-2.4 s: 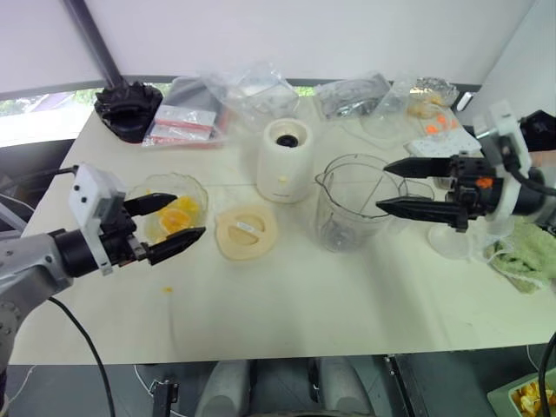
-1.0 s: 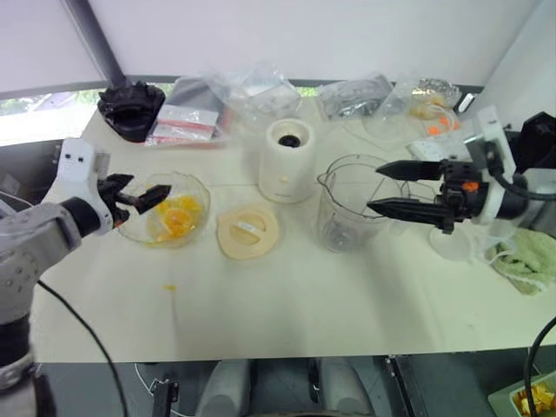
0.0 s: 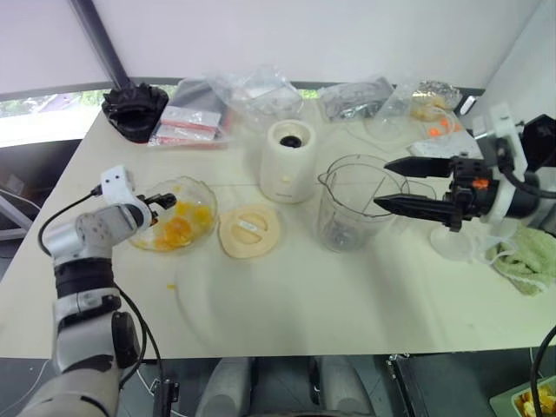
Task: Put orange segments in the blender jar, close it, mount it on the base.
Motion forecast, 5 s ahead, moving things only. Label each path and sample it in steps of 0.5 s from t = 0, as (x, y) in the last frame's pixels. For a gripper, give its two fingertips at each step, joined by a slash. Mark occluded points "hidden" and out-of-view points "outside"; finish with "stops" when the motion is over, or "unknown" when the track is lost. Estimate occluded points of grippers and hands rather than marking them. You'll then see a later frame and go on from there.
left gripper: (176, 200)/(160, 196) (188, 196)/(170, 188) (186, 223)/(168, 212) (188, 231)/(171, 221) (190, 235)/(174, 225) (190, 234)/(175, 227) (191, 234)/(178, 229) (190, 225)/(181, 223) (172, 216)/(164, 218) (179, 221)/(168, 224) (186, 226)/(172, 230)
right gripper: (374, 200)/(384, 167) (366, 201)/(378, 168) (360, 204)/(373, 171) (359, 202)/(372, 169) (358, 201)/(371, 167) (357, 203)/(370, 169) (358, 202)/(372, 169) (357, 201)/(370, 169) (355, 201)/(367, 169) stops

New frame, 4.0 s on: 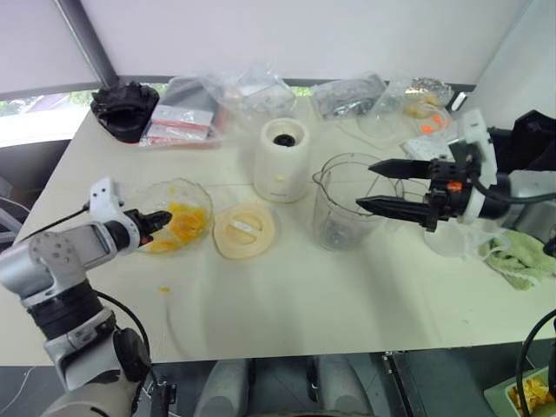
peeled orange segments: (184, 225) (184, 225) (184, 225) (184, 225) (188, 224) (191, 221) (193, 218) (182, 205) (177, 164) (253, 91) (355, 119)
left gripper: (172, 215)/(164, 217) (179, 220)/(168, 223) (186, 225)/(172, 230) (193, 228)/(175, 235) (200, 223)/(184, 229) (204, 224)/(189, 223) (207, 227)/(194, 222) (191, 216)/(185, 209) (183, 169)/(181, 181) (256, 97)/(252, 107) (357, 123)/(352, 128)
right gripper: (355, 201)/(367, 169) (354, 200)/(366, 169) (353, 200)/(364, 169) (352, 201)/(362, 169) (352, 201)/(363, 169) (353, 201)/(363, 169) (352, 201)/(363, 169) (351, 202)/(363, 170) (352, 203)/(365, 172) (370, 199)/(390, 168) (408, 210)/(441, 181)

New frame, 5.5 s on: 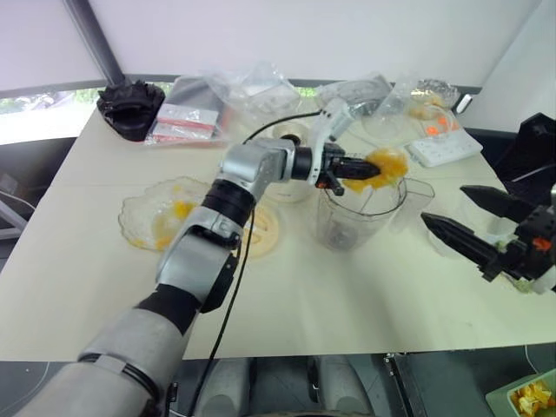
peeled orange segments: (379, 169) (342, 223) stops
left gripper: (381, 170)/(375, 169) (386, 169)/(362, 151) (347, 143)/(323, 128) (299, 169)/(274, 146) (284, 228)/(262, 200) (281, 242)/(258, 214) (278, 234)/(253, 208) (274, 228)/(248, 203) (271, 225)/(244, 200) (270, 224)/(243, 198) (270, 218)/(243, 192)
right gripper: (420, 215)/(460, 188) (420, 210)/(460, 182) (410, 207)/(447, 180) (443, 197)/(481, 175) (501, 204)/(538, 193) (503, 231)/(540, 224) (499, 245)/(532, 235) (497, 245)/(519, 236) (500, 246)/(511, 239) (491, 241)/(501, 236) (486, 231)/(495, 225)

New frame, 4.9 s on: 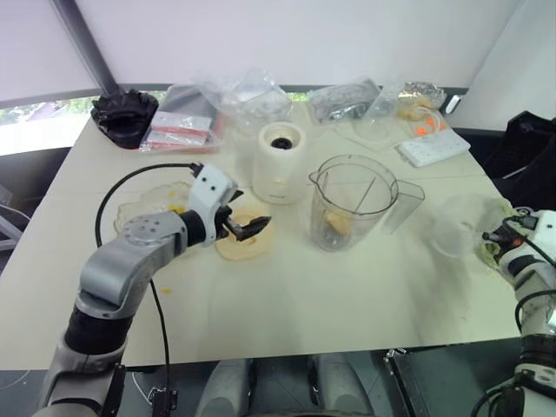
translucent measuring cup: (466, 225) (486, 178) (460, 129) (434, 136) (411, 142) (407, 142) (407, 143) (408, 142) (407, 141) (420, 128) (434, 115)
left gripper: (270, 218)/(243, 192) (272, 217)/(244, 192) (277, 216)/(252, 189) (286, 227)/(264, 196) (285, 226)/(262, 196) stops
right gripper: (483, 235)/(493, 230) (504, 200)/(513, 194) (486, 156)/(496, 147) (464, 160)/(472, 113) (452, 139)/(444, 104) (447, 130)/(437, 99) (446, 129)/(435, 98) (444, 124)/(434, 95) (443, 122)/(432, 93) (453, 124)/(452, 100) (463, 126)/(473, 108)

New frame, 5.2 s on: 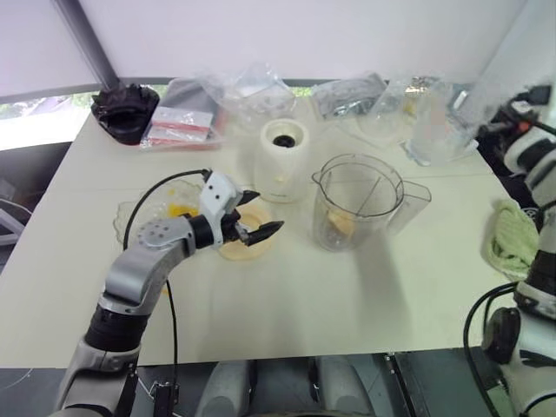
cream blender lid: (244, 233) (244, 233) (244, 233) (244, 233) (244, 233) (244, 233) (245, 232) (247, 231) (248, 230) (250, 230) (258, 227)
translucent measuring cup: (446, 123) (482, 161) (467, 202) (467, 205) (471, 208) (475, 209) (475, 209) (476, 210) (480, 213) stops
left gripper: (284, 222)/(260, 194) (281, 222)/(257, 193) (281, 221)/(256, 193) (281, 221)/(256, 193) (275, 218)/(252, 189) (262, 217)/(248, 186) (245, 213)/(245, 189) (240, 223)/(245, 204) (248, 233)/(252, 214) (254, 235)/(256, 225) (262, 229)/(265, 220)
right gripper: (479, 132)/(486, 125) (501, 175)/(511, 169) (485, 209)/(496, 207) (490, 217)/(511, 205) (503, 226)/(534, 214) (479, 234)/(528, 224) (442, 223)/(479, 203) (410, 225)/(446, 202) (403, 232)/(441, 210) (416, 230)/(460, 210) (413, 237)/(456, 223)

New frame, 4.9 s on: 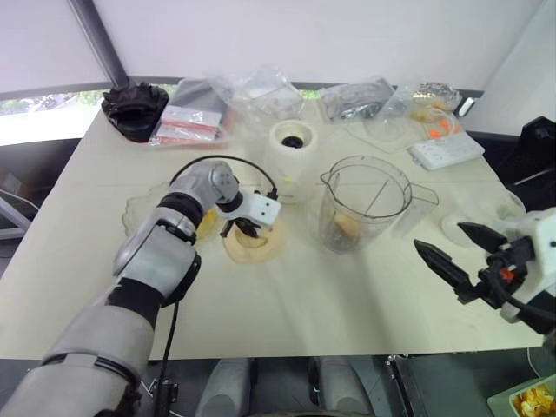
peeled orange segments: (344, 224) (344, 224) (344, 224) (331, 223) (299, 222) (287, 233) (291, 232) (296, 231) (297, 231) (300, 227) (305, 223)
cream blender lid: (253, 235) (276, 195) (272, 177) (263, 153) (283, 115) (305, 154) (303, 170) (300, 186) (297, 192) (295, 185) (295, 179)
clear blender jar: (360, 203) (360, 203) (360, 203) (350, 203) (312, 201) (291, 215) (295, 214) (299, 214) (300, 213) (300, 209) (302, 205)
translucent measuring cup: (480, 213) (480, 213) (480, 213) (473, 208) (473, 208) (470, 206) (473, 209) (476, 212) stops
left gripper: (258, 237)/(261, 229) (280, 197)/(279, 183) (274, 180)/(269, 165) (265, 156)/(260, 141) (285, 118)/(279, 100) (306, 157)/(304, 138) (306, 172)/(306, 155) (307, 188)/(307, 171) (304, 192)/(303, 177) (304, 185)/(301, 172) (309, 182)/(307, 173)
right gripper: (414, 241)/(457, 224) (413, 223)/(453, 219) (399, 215)/(434, 215) (389, 213)/(405, 206) (350, 202)/(367, 197) (332, 207)/(347, 201) (335, 206)/(349, 201) (338, 206)/(350, 201) (338, 204)/(350, 200) (338, 197)/(350, 195) (343, 191)/(355, 191)

